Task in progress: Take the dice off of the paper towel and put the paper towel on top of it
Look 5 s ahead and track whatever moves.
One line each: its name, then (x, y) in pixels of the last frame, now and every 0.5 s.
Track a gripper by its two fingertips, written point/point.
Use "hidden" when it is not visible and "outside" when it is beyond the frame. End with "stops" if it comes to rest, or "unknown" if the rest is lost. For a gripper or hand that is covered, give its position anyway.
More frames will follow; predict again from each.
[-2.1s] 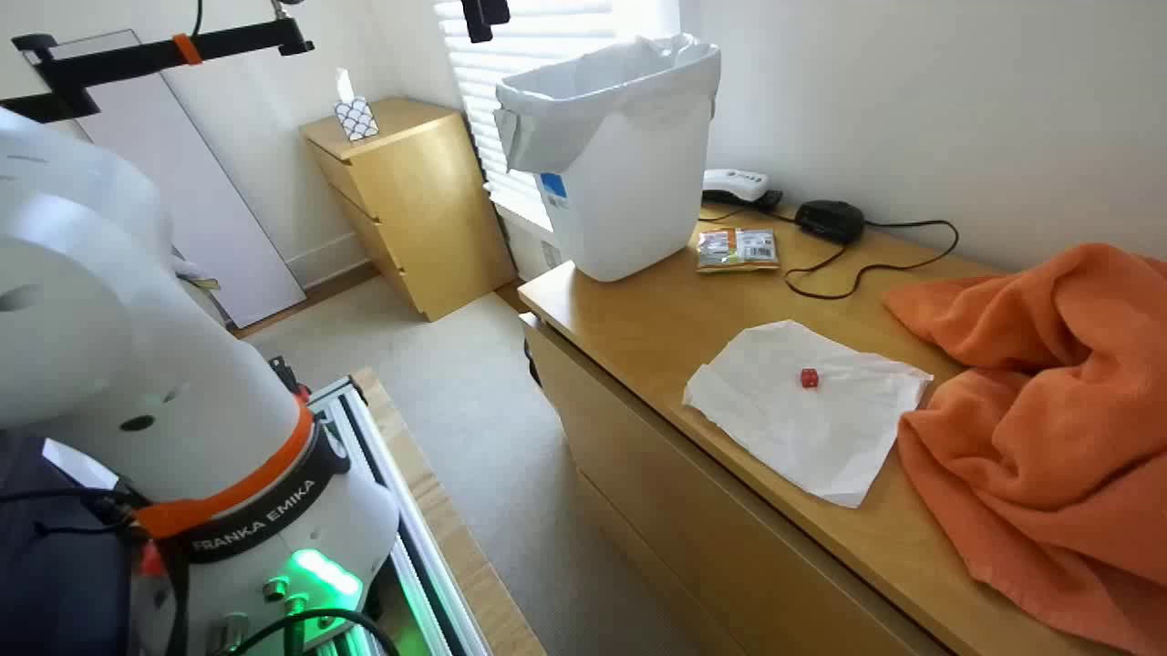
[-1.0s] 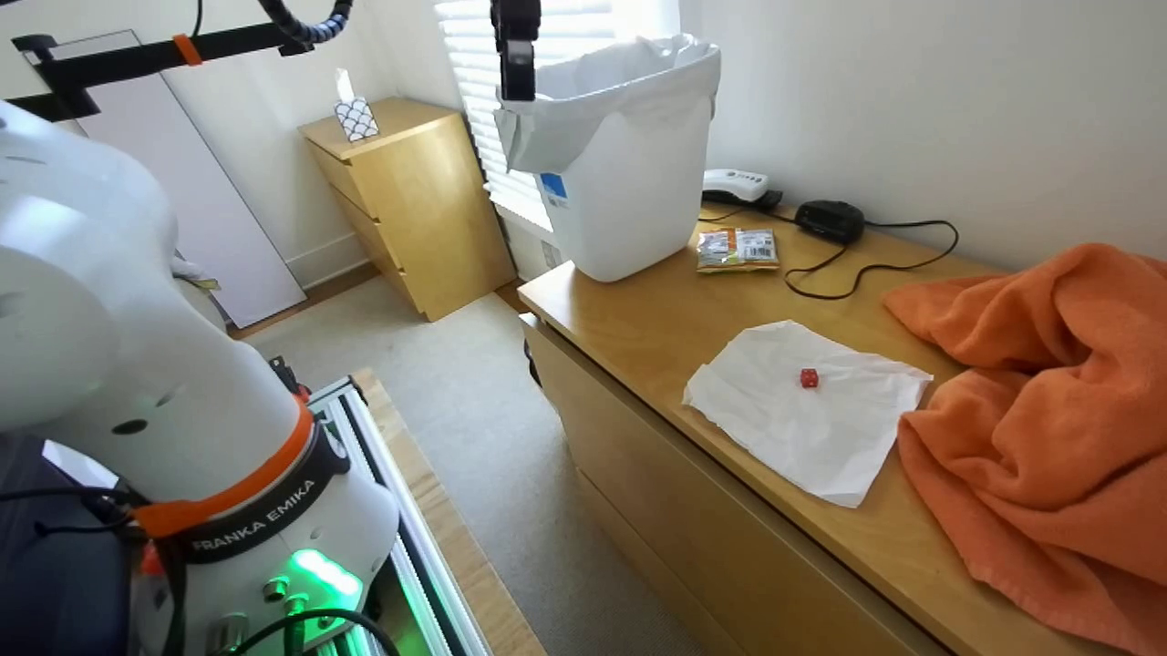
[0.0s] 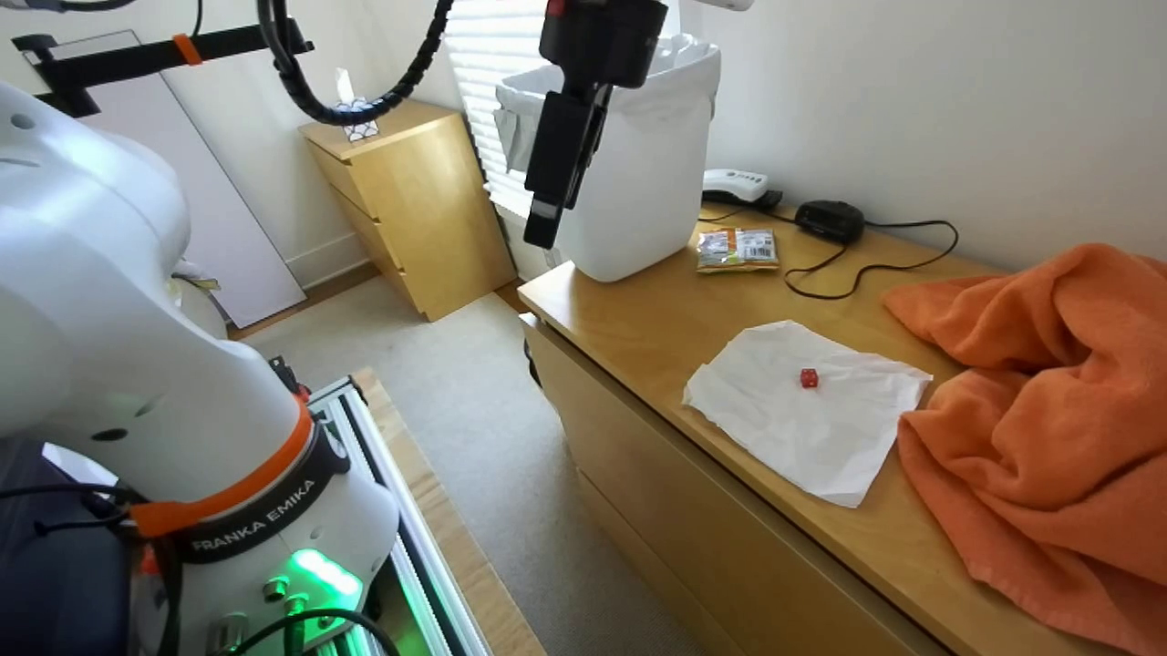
gripper: (541, 245)/(562, 210) (559, 290)/(579, 250) (653, 388)/(670, 328) (661, 400)/(680, 339) (728, 403)/(753, 347) (774, 398)/(795, 347) (790, 406)/(807, 359) (800, 403)/(812, 363) (807, 396)/(815, 367) (810, 387)/(813, 376) (812, 375)/(814, 365)

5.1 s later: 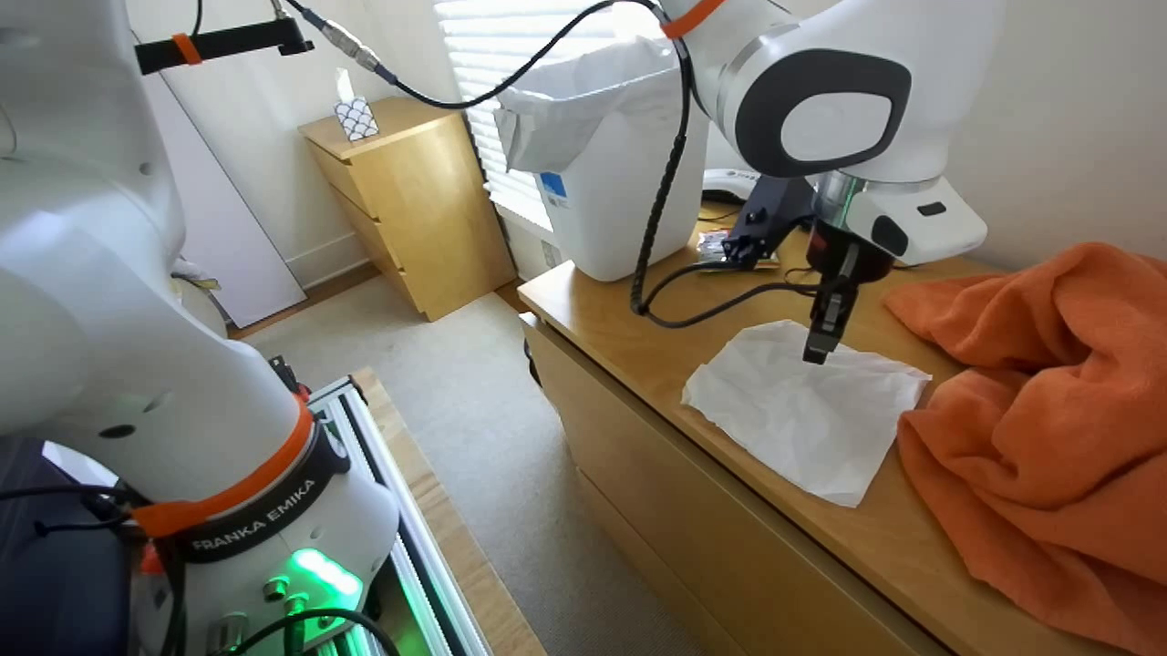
white paper towel: (810, 406) (810, 406) (810, 406) (810, 406) (810, 406) (810, 406) (810, 406) (810, 407) (810, 404) (778, 358) (726, 325)
gripper: (813, 361)/(815, 351) (783, 310)/(784, 301) (740, 308)/(741, 300) (730, 324)/(730, 315) (728, 328)/(728, 317) (744, 330)/(744, 295) (763, 344)/(764, 305) (767, 348)/(767, 333) (777, 334)/(777, 334) (734, 283)/(734, 282) (690, 260)/(690, 260)

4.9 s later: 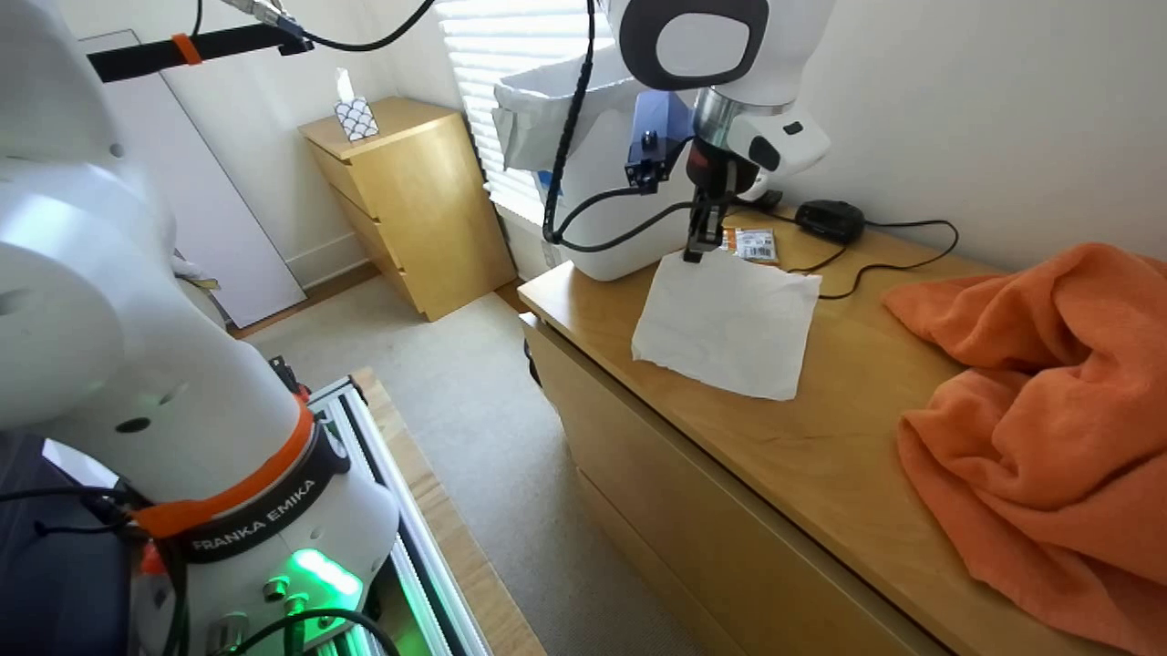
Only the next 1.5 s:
gripper: (691, 261)/(691, 260) (692, 268)/(692, 253) (718, 277)/(721, 234) (751, 307)/(765, 257)

